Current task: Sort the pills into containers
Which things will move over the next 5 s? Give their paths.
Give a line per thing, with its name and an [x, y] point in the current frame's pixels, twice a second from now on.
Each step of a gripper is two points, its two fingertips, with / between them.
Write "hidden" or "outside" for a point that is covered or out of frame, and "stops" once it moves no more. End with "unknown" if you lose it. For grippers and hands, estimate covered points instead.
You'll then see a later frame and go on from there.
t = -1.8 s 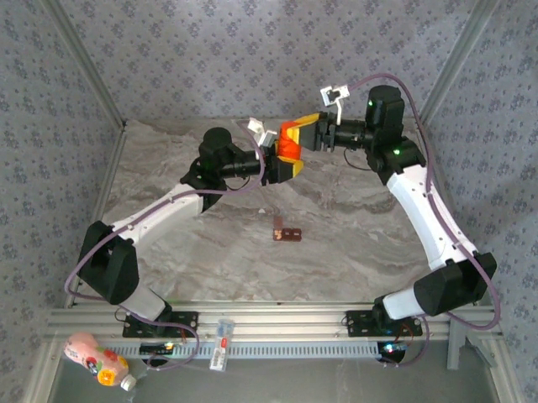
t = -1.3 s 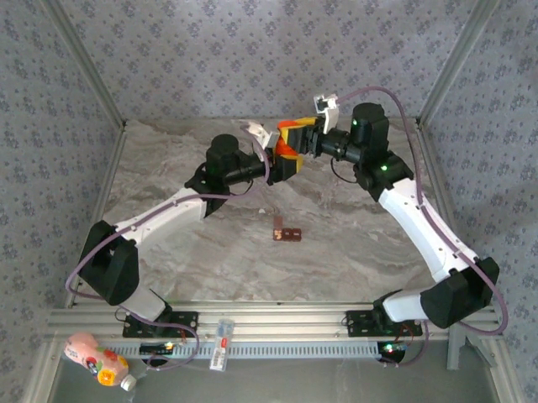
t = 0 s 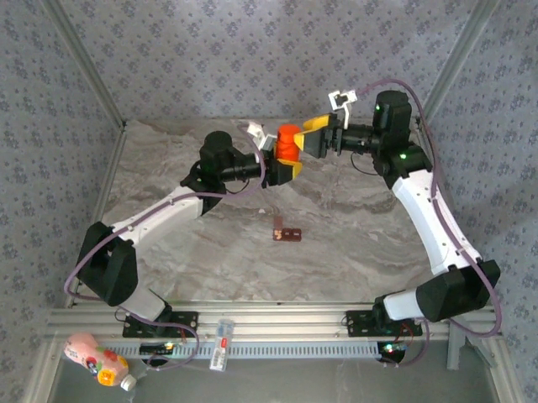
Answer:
robot's left gripper: [296, 154]/[301, 165] [299, 157]/[302, 168] [297, 157]/[301, 167] [295, 154]/[303, 163] [291, 144]/[300, 153] [298, 156]/[301, 167] [298, 160]/[301, 171] [295, 158]/[300, 168] [292, 156]/[301, 164] [285, 149]/[293, 158] [296, 157]/[299, 168]
robot's right gripper: [295, 137]/[304, 127] [288, 138]/[294, 129] [286, 138]/[291, 132] [282, 138]/[290, 132] [296, 143]/[309, 132] [292, 142]/[299, 131] [287, 141]/[290, 134] [285, 141]/[290, 136] [281, 139]/[289, 133] [298, 143]/[309, 132] [290, 141]/[296, 130]

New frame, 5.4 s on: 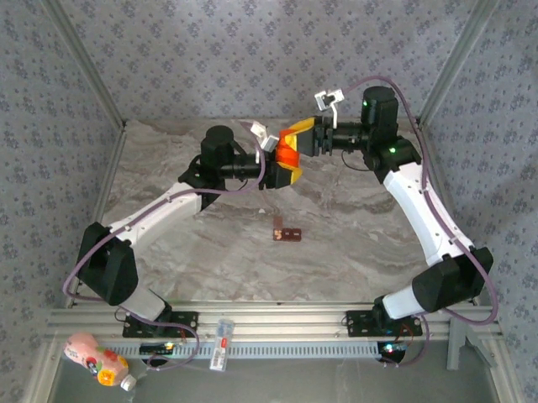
robot's left gripper: [298, 161]/[301, 171] [296, 159]/[302, 169] [292, 151]/[302, 159] [290, 149]/[299, 157] [297, 161]/[301, 172] [297, 164]/[300, 175] [292, 159]/[299, 168] [289, 152]/[299, 160] [289, 154]/[296, 164] [297, 162]/[300, 173] [296, 162]/[300, 172]
robot's right gripper: [286, 138]/[290, 132] [284, 139]/[290, 134] [279, 132]/[288, 127] [300, 135]/[313, 125] [291, 139]/[298, 128] [286, 141]/[289, 135] [280, 137]/[287, 133] [279, 131]/[290, 126] [307, 128]/[318, 121] [288, 140]/[295, 131] [285, 140]/[289, 134]

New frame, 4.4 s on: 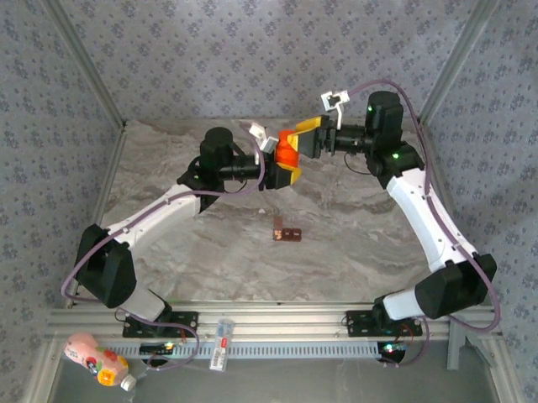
robot's left gripper: [297, 160]/[300, 171] [296, 163]/[300, 174] [289, 158]/[298, 166] [288, 151]/[297, 158] [295, 157]/[299, 167] [296, 162]/[300, 172] [291, 158]/[299, 167] [288, 153]/[298, 159] [290, 154]/[296, 163] [296, 164]/[299, 174] [293, 161]/[298, 171]
robot's right gripper: [289, 138]/[297, 129] [286, 141]/[290, 135] [277, 136]/[285, 132] [291, 126]/[305, 124] [295, 133]/[304, 124] [285, 142]/[289, 136] [279, 140]/[287, 135] [279, 136]/[294, 131] [299, 140]/[309, 131] [286, 145]/[293, 137] [284, 143]/[289, 139]

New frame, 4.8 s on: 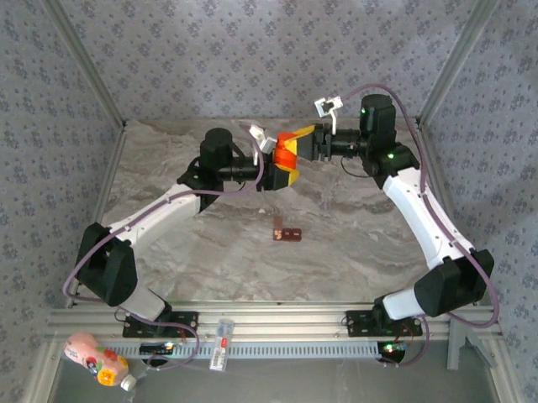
robot's left gripper: [295, 163]/[298, 173] [289, 158]/[298, 166] [287, 152]/[297, 159] [291, 158]/[296, 169] [293, 164]/[296, 175] [290, 161]/[295, 171] [284, 148]/[295, 155] [285, 146]/[294, 155] [293, 155]/[295, 166] [294, 164]/[296, 174] [295, 164]/[296, 174]
robot's right gripper: [287, 144]/[290, 139] [278, 140]/[287, 136] [290, 138]/[305, 131] [292, 141]/[298, 129] [285, 144]/[289, 138] [281, 143]/[287, 138] [274, 132]/[283, 128] [306, 127]/[319, 119] [291, 135]/[295, 126] [281, 141]/[283, 133] [280, 141]/[282, 135]

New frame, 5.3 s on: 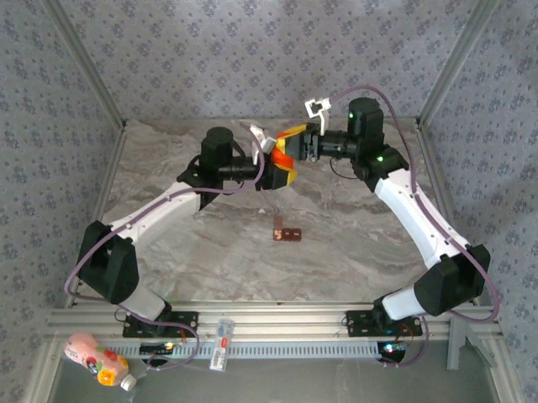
orange pill bottle: [282, 152] [282, 144] [278, 140] [285, 149] [286, 154] [284, 154] [281, 148] [280, 146] [285, 150] stops
robot's left gripper: [292, 163]/[297, 173] [290, 152]/[299, 158] [286, 148]/[295, 155] [296, 159]/[299, 169] [297, 166]/[298, 176] [295, 165]/[297, 175] [287, 156]/[295, 164] [288, 153]/[295, 161] [297, 159]/[300, 170] [297, 164]/[299, 174] [293, 161]/[299, 171]
robot's right gripper: [276, 143]/[282, 137] [273, 132]/[282, 128] [296, 134]/[306, 124] [289, 139]/[293, 130] [283, 141]/[284, 135] [280, 142]/[284, 136] [270, 134]/[278, 130] [294, 128]/[306, 122] [285, 144]/[291, 134] [283, 143]/[286, 138] [280, 142]/[288, 137]

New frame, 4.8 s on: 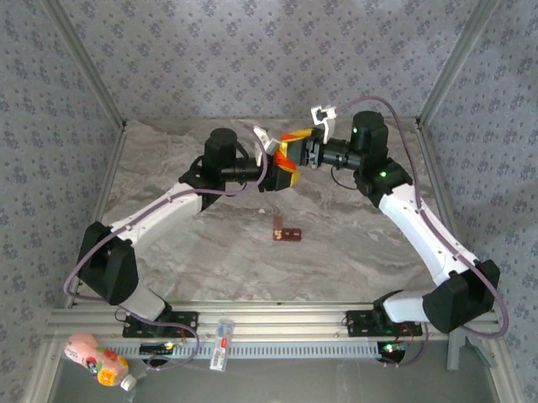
orange pill bottle: [286, 153] [287, 149] [307, 168] [327, 187] [335, 199] [336, 208] hidden hidden hidden [336, 212] [336, 212]
robot's left gripper: [295, 164]/[300, 174] [293, 158]/[300, 169] [288, 152]/[302, 171] [263, 150]/[286, 166] [250, 150]/[276, 160] [242, 152]/[270, 160] [238, 176]/[265, 183] [242, 185]/[266, 192] [251, 190]/[272, 197] [266, 199]/[267, 199] [272, 208]/[273, 208]
robot's right gripper: [280, 145]/[287, 139] [283, 140]/[291, 135] [308, 149]/[319, 148] [331, 171]/[344, 170] [327, 190]/[340, 190] [327, 184]/[350, 184] [301, 203]/[316, 202] [297, 230]/[309, 230] [298, 233]/[307, 233] stops

